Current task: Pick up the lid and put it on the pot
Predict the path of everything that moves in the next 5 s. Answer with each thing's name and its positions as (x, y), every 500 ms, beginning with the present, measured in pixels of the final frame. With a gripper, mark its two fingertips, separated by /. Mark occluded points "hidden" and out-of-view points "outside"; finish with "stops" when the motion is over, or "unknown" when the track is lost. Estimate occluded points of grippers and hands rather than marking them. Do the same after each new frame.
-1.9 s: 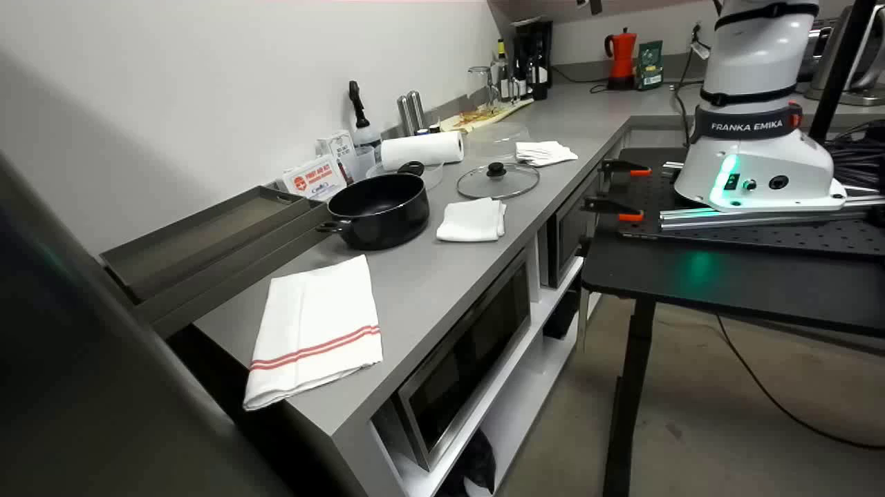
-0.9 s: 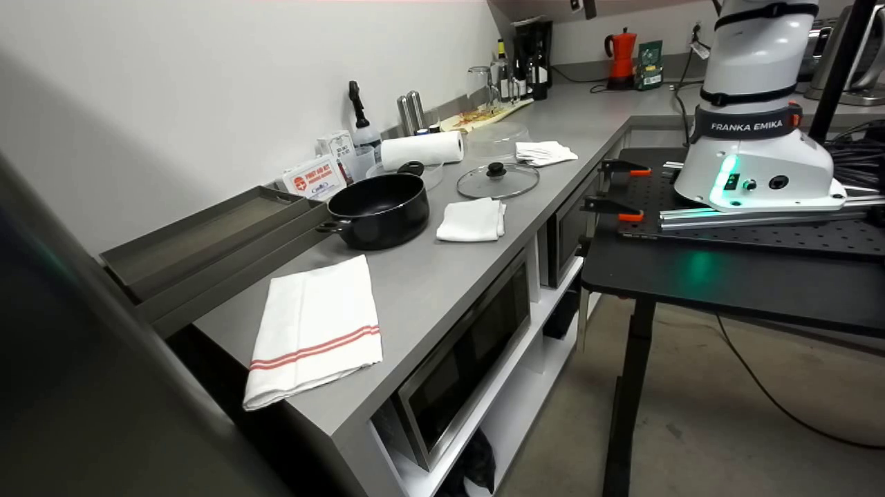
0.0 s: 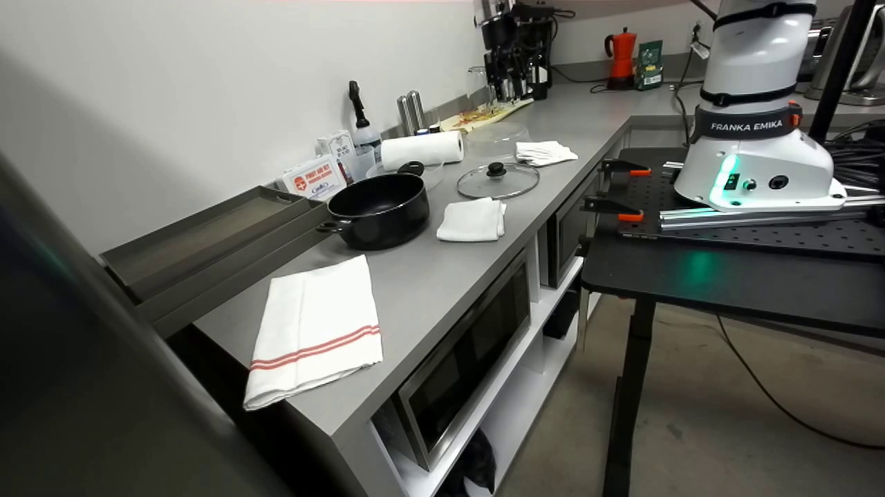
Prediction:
gripper: (519, 95)/(503, 102) (506, 122)/(488, 132) (503, 139)/(484, 150) (497, 149)/(477, 159) (498, 155)/(476, 163) (500, 157)/(477, 165) (507, 163)/(484, 171) (510, 163)/(487, 172) (511, 163)/(489, 172) (509, 165)/(486, 174) (503, 168)/(489, 173)

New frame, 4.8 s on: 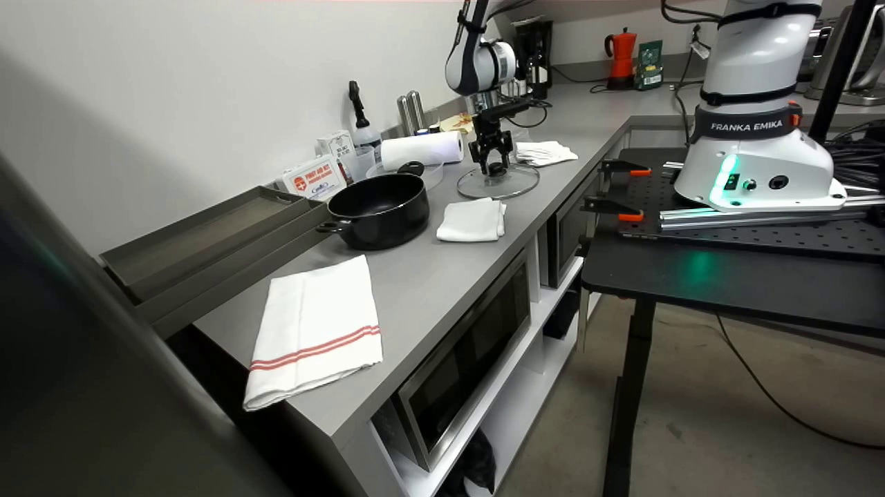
glass lid with black knob: (498, 179) (498, 179) (498, 177) (502, 156) (495, 130) (480, 117) (464, 118) (445, 127) (425, 137) (404, 148) (387, 160)
gripper: (506, 168)/(488, 175) (501, 167)/(489, 172) (501, 166)/(489, 171) (504, 144)/(492, 149) (498, 114)/(487, 120) (480, 99)/(471, 105) (463, 100)/(456, 108) (444, 107)/(439, 115) (421, 120)/(416, 129) (400, 131)/(395, 140) (383, 143)/(378, 153)

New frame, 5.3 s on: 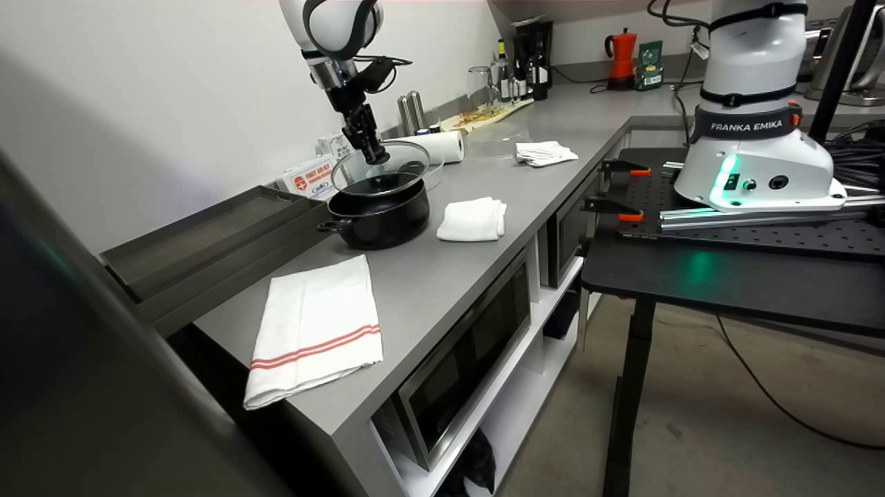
glass lid with black knob: (380, 167) (375, 176) (375, 184) (376, 186) stops
gripper: (377, 151)/(372, 160) (372, 159)/(367, 168) (372, 166)/(368, 175) (372, 169)/(368, 177) (376, 172)/(371, 180) (375, 173)/(370, 181) (373, 174)/(368, 182) (372, 175)/(367, 182) (373, 176)/(368, 183) (373, 177)/(368, 184) (370, 166)/(361, 178)

